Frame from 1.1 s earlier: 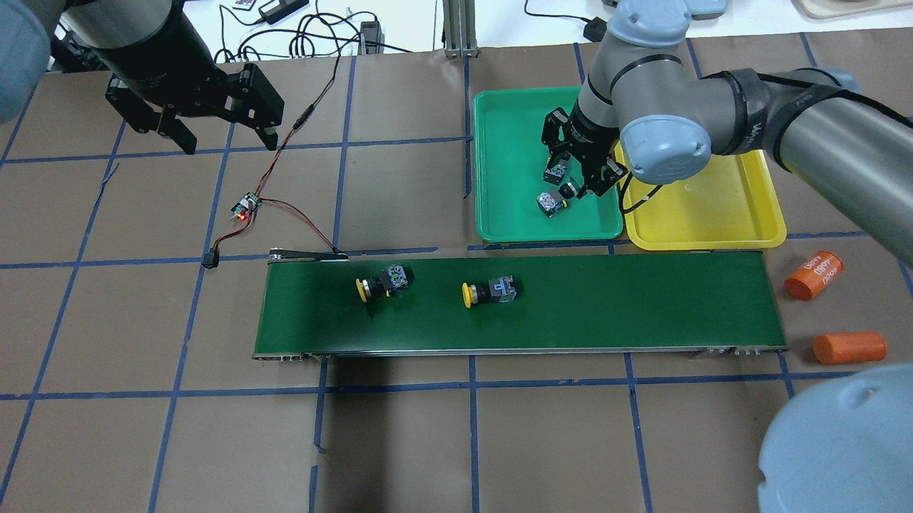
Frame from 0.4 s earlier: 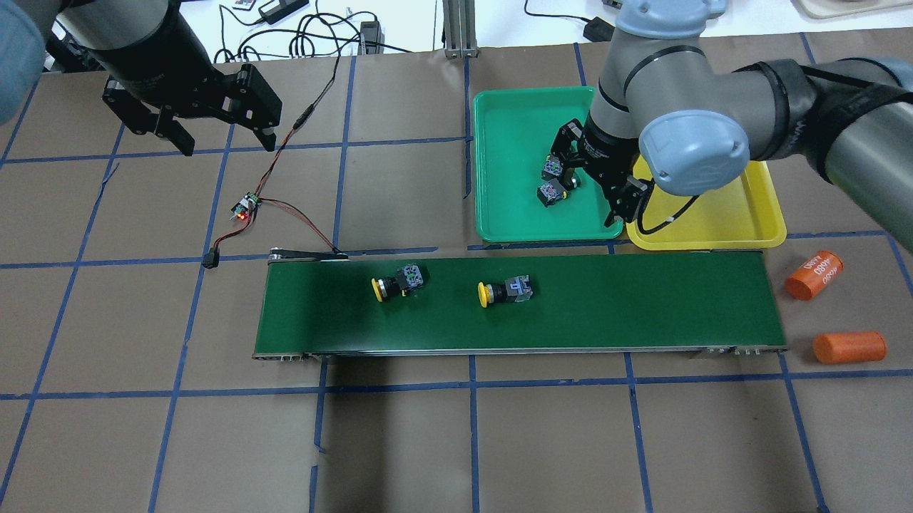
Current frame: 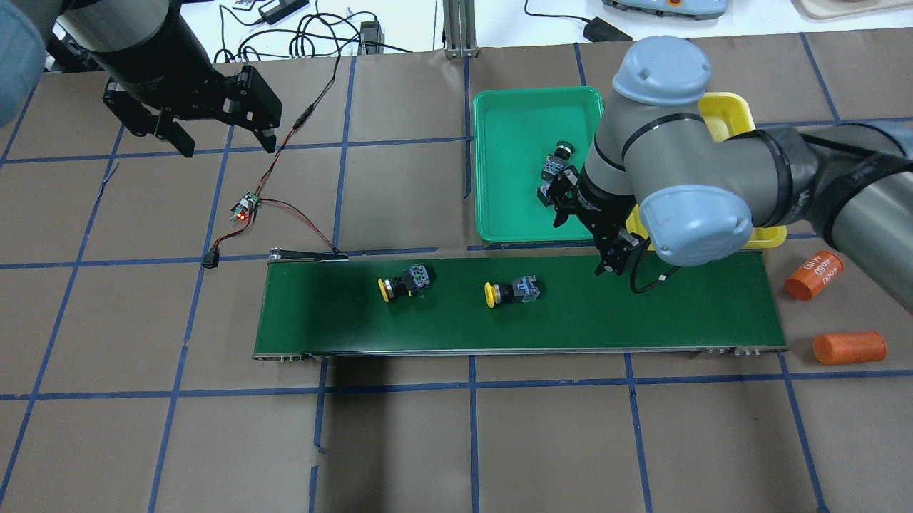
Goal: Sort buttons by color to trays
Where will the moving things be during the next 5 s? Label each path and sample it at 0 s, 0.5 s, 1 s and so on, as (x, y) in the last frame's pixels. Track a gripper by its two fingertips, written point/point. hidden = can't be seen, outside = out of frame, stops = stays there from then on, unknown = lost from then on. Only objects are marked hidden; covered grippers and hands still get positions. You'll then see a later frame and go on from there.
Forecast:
yellow push button: (512, 291) (525, 291) (546, 267) (568, 241) (596, 216) (664, 204) (686, 198) hidden hidden hidden (688, 197)
yellow push button: (405, 282) (418, 282) (429, 282) (440, 281) (451, 281) (463, 281) (473, 281) (481, 279) (493, 280) (501, 286) (503, 296)
robot's right gripper: (558, 231)/(594, 275) (537, 257)/(569, 302) (542, 279)/(570, 320) (553, 275)/(565, 290) (596, 202)/(611, 215) (664, 177)/(684, 190) (646, 170)/(692, 201) (576, 207)/(618, 245) (533, 238)/(567, 282) (523, 252)/(553, 296) (523, 276)/(545, 310)

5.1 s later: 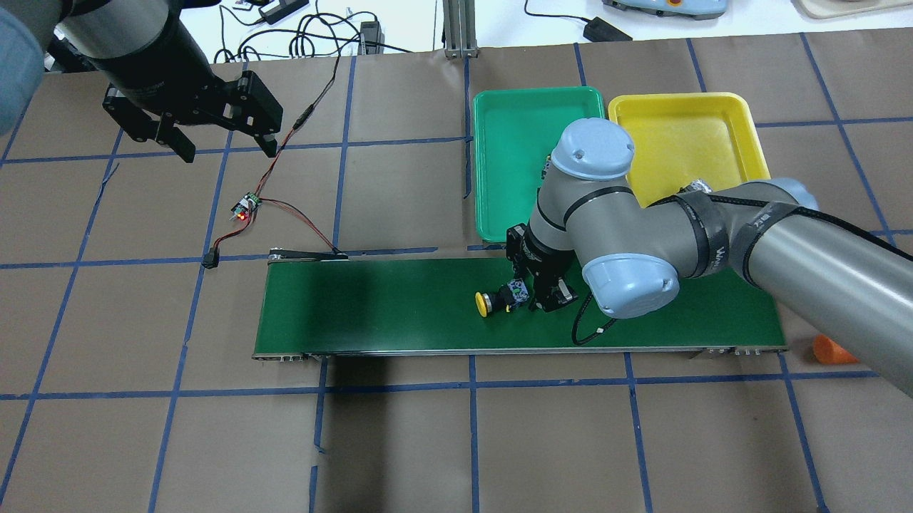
yellow push button: (504, 298) (505, 264) (612, 212) (652, 211) (669, 221) stops
robot's right gripper: (521, 281)/(538, 306) (520, 254)/(532, 270) (621, 186)/(635, 201) (675, 167)/(703, 192) (677, 162)/(735, 197) (649, 196)/(726, 209) (641, 204)/(721, 208) (645, 190)/(724, 195) (651, 192)/(731, 197) (651, 198)/(733, 202) (650, 204)/(732, 208)

